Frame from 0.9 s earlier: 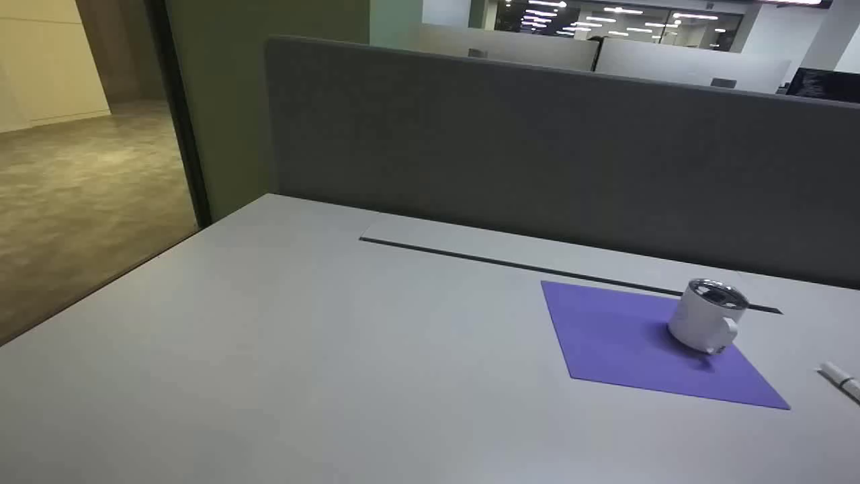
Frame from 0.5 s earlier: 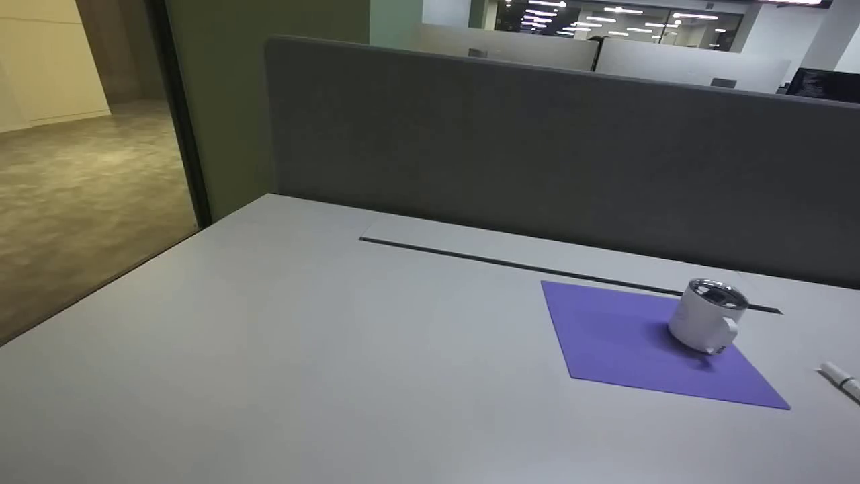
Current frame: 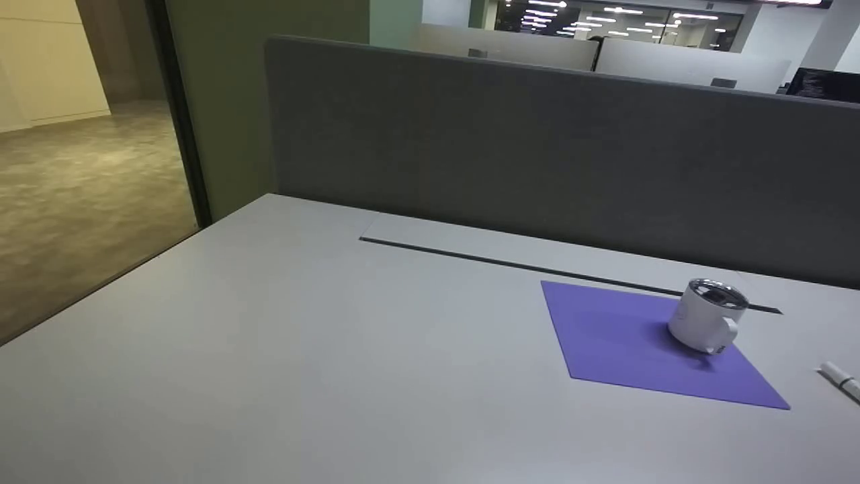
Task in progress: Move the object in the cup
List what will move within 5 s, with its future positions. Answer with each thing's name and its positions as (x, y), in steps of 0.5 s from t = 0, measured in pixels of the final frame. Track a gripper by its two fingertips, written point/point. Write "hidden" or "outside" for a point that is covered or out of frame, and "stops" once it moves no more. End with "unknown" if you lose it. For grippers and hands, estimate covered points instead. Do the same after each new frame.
black robot gripper: outside outside outside outside (748, 219)/(797, 221) (729, 249)/(753, 252) (722, 271)/(731, 276) (717, 285)/(725, 291) (712, 295)/(720, 302) (714, 298)/(722, 303) (726, 292)/(734, 297)

